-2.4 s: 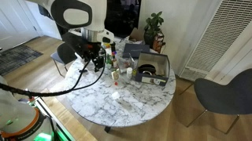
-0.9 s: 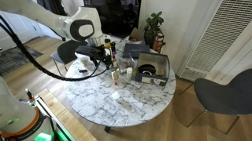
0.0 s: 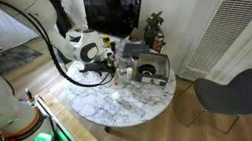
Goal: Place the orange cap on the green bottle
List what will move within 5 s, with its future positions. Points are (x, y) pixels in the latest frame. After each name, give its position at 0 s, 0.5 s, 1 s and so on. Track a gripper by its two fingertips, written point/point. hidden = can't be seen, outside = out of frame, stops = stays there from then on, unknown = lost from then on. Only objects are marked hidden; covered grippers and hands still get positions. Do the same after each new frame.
orange bottle cap: (116, 83) (116, 83) (116, 83) (116, 83) (116, 83) (116, 83) (116, 83) (116, 83) (117, 83) (115, 77) (107, 60)
gripper: (112, 76)/(102, 76) (114, 75)/(104, 75) (113, 79)/(103, 79) (118, 82)/(108, 81) (119, 82)/(111, 82) (118, 83)/(113, 82) (118, 83)/(113, 82) (119, 83)/(114, 83) (119, 84)/(116, 84) (117, 78)/(114, 78) (110, 59)/(107, 60)

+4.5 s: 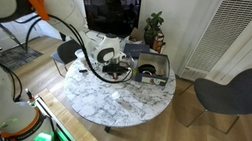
orange bottle cap: (115, 78) (108, 61) (103, 50) (103, 47) (104, 47) (105, 49) (106, 52) stops
gripper: (117, 79)/(114, 79) (110, 60)/(107, 61) (104, 46)/(101, 47) (103, 46)/(100, 47) (106, 45)/(103, 46) (107, 49)/(104, 50) (108, 52)/(105, 53) stops

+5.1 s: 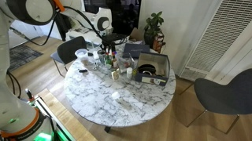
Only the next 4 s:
gripper: (109, 53)/(106, 54) (108, 54)/(106, 54) (109, 54)/(106, 54) (108, 53)/(105, 53) (108, 54)/(106, 54) (109, 54)/(106, 54) (111, 54)/(104, 52) (109, 51)/(100, 48) (102, 50)/(92, 47)

